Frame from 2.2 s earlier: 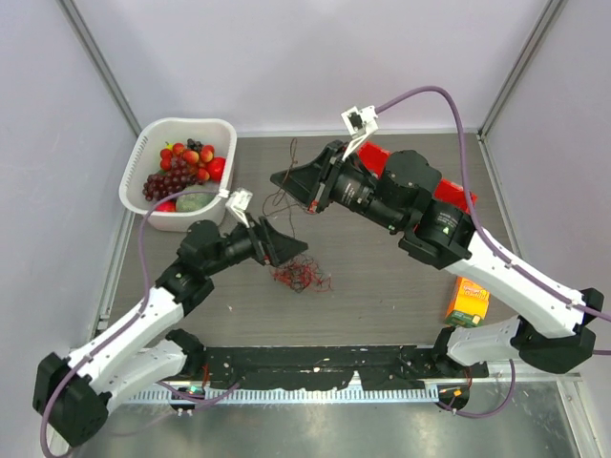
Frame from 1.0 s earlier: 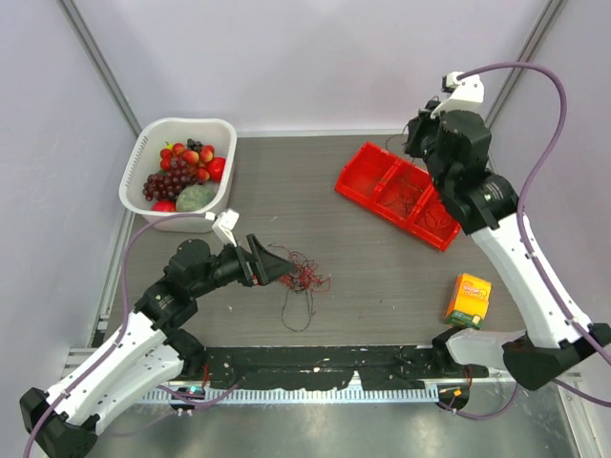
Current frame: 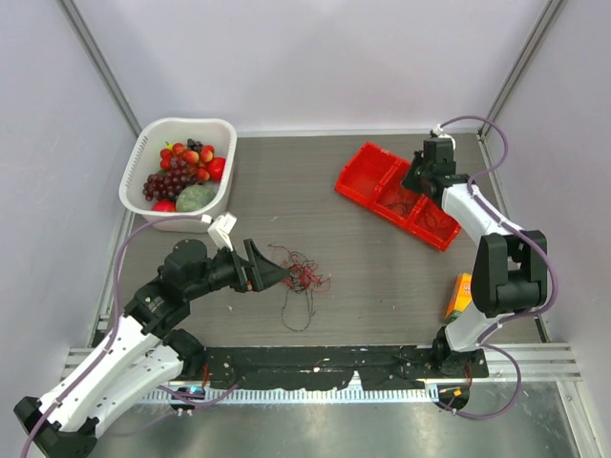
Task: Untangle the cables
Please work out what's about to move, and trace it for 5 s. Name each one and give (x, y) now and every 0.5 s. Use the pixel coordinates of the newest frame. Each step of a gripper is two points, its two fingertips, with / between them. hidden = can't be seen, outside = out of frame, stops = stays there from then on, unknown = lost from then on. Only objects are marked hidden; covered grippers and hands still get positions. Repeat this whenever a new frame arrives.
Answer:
thin black cable: (298, 298) (298, 298) (298, 298) (298, 298) (301, 285) (266, 236) (228, 154) (294, 233) (367, 266) (365, 295) (350, 293)
long thin black cable: (300, 269) (300, 269) (300, 269) (297, 267) (295, 267) (284, 268) (275, 248) stops
short thin black cable: (302, 275) (302, 275) (302, 275) (299, 274) (298, 274) (288, 272) (283, 248) (284, 245) (284, 245) (284, 245) hidden
thin red cable: (303, 275) (303, 275) (303, 275) (298, 274) (298, 275) (282, 275) (276, 252) stops
thin red cable: (300, 274) (300, 274) (300, 274) (297, 273) (297, 274) (282, 272) (277, 245) stops
robot's left gripper: (268, 271)/(288, 271) (254, 269)/(278, 267) (267, 285)/(286, 282) (278, 298)/(292, 295) (291, 303)/(291, 303) (281, 248)/(281, 249) (107, 174)/(106, 175) (288, 173)/(289, 173) (352, 263)/(352, 263) (341, 290)/(345, 291) (318, 288)/(338, 294)
robot's right gripper: (404, 182)/(404, 182) (398, 196)/(406, 198) (392, 187)/(409, 190) (307, 284)/(319, 278) (298, 276)/(315, 269) (279, 275)/(296, 271) (287, 258)/(306, 256) (321, 230)/(342, 228) (400, 216)/(424, 221) (381, 238)/(404, 241) (364, 287)/(386, 293)

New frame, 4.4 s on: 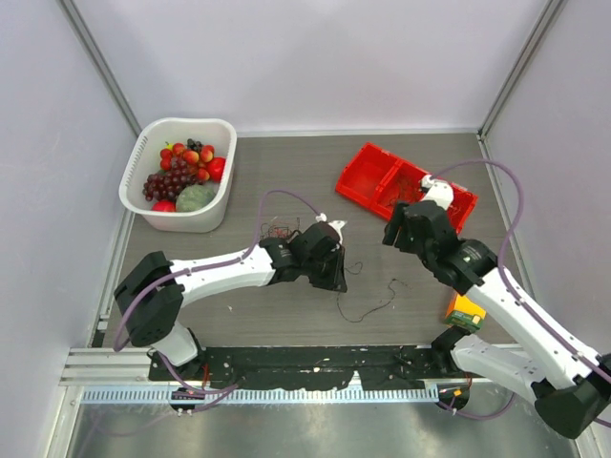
thin black cable: (367, 295) (352, 294) (341, 291) (337, 289) (335, 288) (333, 289) (332, 274) (348, 198) (365, 161) (368, 155) (370, 174)
robot's left gripper: (344, 288)/(346, 288) (320, 290)/(340, 295) (294, 279)/(313, 286) (286, 284)/(305, 290) (280, 284)/(299, 290) (264, 287)/(282, 294) (259, 288)/(280, 296) (250, 287)/(272, 294) (248, 283)/(271, 290) (251, 282)/(274, 289) (254, 282)/(277, 289)
robot's right gripper: (387, 230)/(410, 234) (367, 284)/(389, 291) (346, 282)/(365, 286) (339, 266)/(357, 274) (332, 263)/(353, 269) (330, 271)/(343, 270) (339, 253)/(339, 253) (364, 168)/(364, 168) (377, 140)/(377, 140) (388, 119)/(388, 119) (382, 167)/(382, 167)

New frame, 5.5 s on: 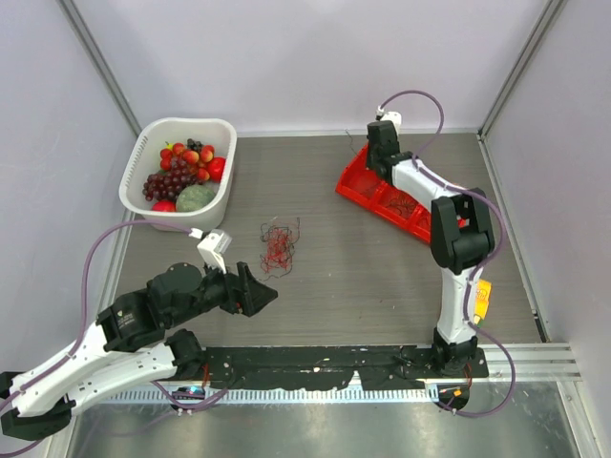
robot's left gripper: (255, 284)/(277, 292) (254, 285)/(277, 292) (259, 288)/(283, 294) (255, 289)/(281, 292) (257, 289)/(283, 292) (257, 291)/(282, 294) (272, 285)/(294, 288) (301, 224)/(316, 220) (263, 246)/(285, 243) (244, 272)/(265, 266) (248, 285)/(265, 279)
robot's right gripper: (375, 161)/(375, 161) (374, 167)/(374, 167) (376, 159)/(385, 159) (381, 151)/(396, 151) (391, 188)/(409, 182) (393, 219)/(412, 209) (386, 200)/(408, 194) (385, 203)/(406, 200) (348, 202)/(369, 201) (297, 252)/(308, 253) (281, 267)/(292, 266)

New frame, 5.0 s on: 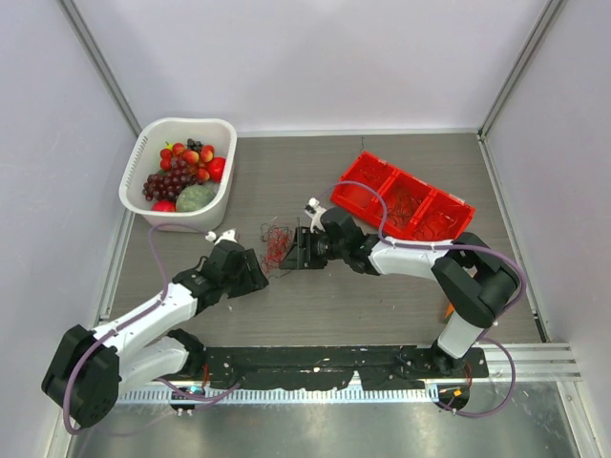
long thin black cable: (277, 245) (277, 245) (277, 248) (273, 246) (224, 265) (247, 259) (259, 249) (247, 239) (227, 218) (171, 223) (205, 210)
short thin black cable: (284, 245) (284, 245) (284, 245) (283, 247) (236, 367) (237, 379) (242, 380) (243, 380) (251, 368) (321, 268) (321, 270)
thin red cable: (278, 250) (278, 250) (278, 250) (279, 248) (240, 326) (248, 325) (252, 323) (250, 322) (255, 310) (307, 243) (307, 249)
thin red cable: (279, 243) (279, 243) (279, 243) (283, 246) (300, 244) (313, 242) hidden (315, 243) stops
robot's left gripper: (247, 286)/(266, 280) (242, 278)/(257, 266) (254, 276)/(255, 275) (253, 259)/(254, 258) (91, 164)/(92, 164) (164, 141)/(165, 141) (213, 132)/(214, 132) (189, 111)/(189, 110) (134, 100)/(135, 99) outside (81, 127)/(81, 127)
robot's right gripper: (281, 267)/(292, 267) (282, 268)/(293, 268) (282, 267)/(294, 267) (279, 258)/(281, 258) (299, 249)/(305, 249) (300, 249)/(316, 246) (284, 255)/(301, 244) (255, 311)/(273, 299) (263, 275)/(269, 274) (316, 241)/(317, 241) (320, 255)/(335, 252)

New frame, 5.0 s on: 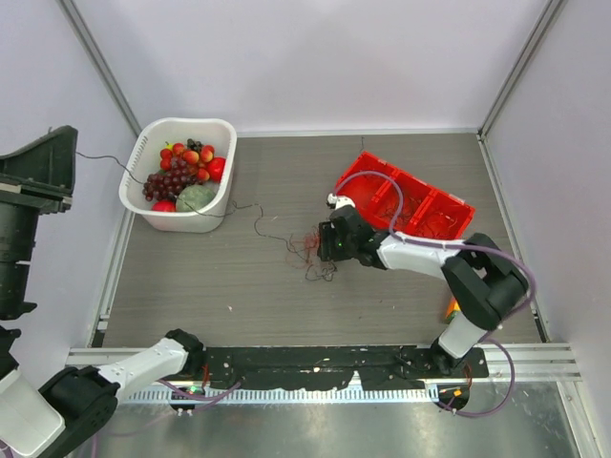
long thin black cable: (205, 210) (202, 214) (198, 217) (204, 202) (208, 212) (218, 218) (254, 242) (270, 255) (271, 261) (273, 268) (275, 274)
short thin black cable: (321, 270) (321, 270) (321, 271) (313, 268) (308, 265) stops
thin red cable: (306, 249) (308, 250) (309, 252) (295, 251) (281, 252) stops
thin red cable: (315, 243) (314, 244) (314, 245) (297, 222) (306, 191) (294, 206) (307, 233) (304, 236) stops
robot's left gripper: (73, 125)/(74, 124) (92, 131)/(92, 130) (83, 137)/(84, 137) (115, 166)/(115, 166) (119, 179)/(119, 178) (136, 185)/(137, 185) (227, 209)/(228, 209) (279, 229)/(280, 229) (285, 228)/(288, 228) (271, 232)/(286, 234) (290, 233)/(290, 234)
robot's right gripper: (319, 253)/(333, 251) (310, 253)/(323, 259) (288, 252)/(294, 265) (246, 176)/(246, 176) (263, 129)/(263, 129) (274, 196)/(274, 196) (275, 189)/(275, 189) (279, 212)/(279, 212) (276, 212)/(276, 212) (276, 215)/(276, 215) (276, 209)/(276, 210)

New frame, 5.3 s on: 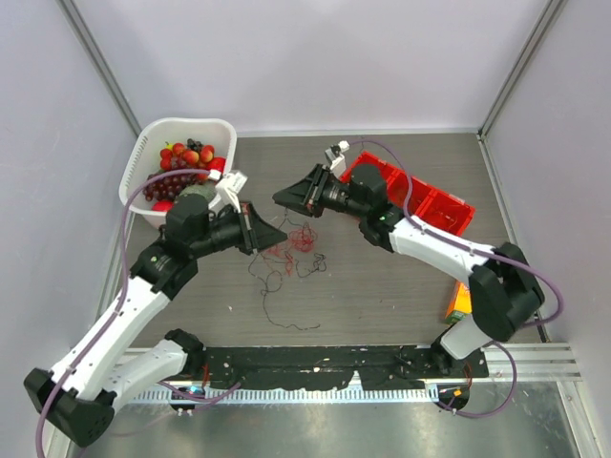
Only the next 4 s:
long thin black cable: (277, 277) (250, 277) (213, 267) (245, 224) (247, 234) (245, 202) (241, 208) (245, 200) (225, 170)
thin red cable: (303, 239) (284, 230) (250, 346) (264, 248) (262, 244) (286, 257) (271, 249) (277, 246) (287, 251)
robot's left gripper: (285, 235)/(285, 235) (254, 228)/(254, 228) (228, 186)/(228, 186) (247, 173)/(247, 173) (261, 154)/(261, 155) (252, 136)/(252, 136) (251, 132)/(252, 132) (249, 130)/(250, 130) (214, 80)/(214, 80)
robot's right gripper: (276, 196)/(277, 199) (284, 176)/(286, 181) (287, 185)/(293, 192) (294, 213)/(310, 210) (281, 212)/(298, 200) (246, 208)/(261, 196) (270, 207)/(290, 198) (259, 214)/(275, 201) (276, 238)/(283, 235)

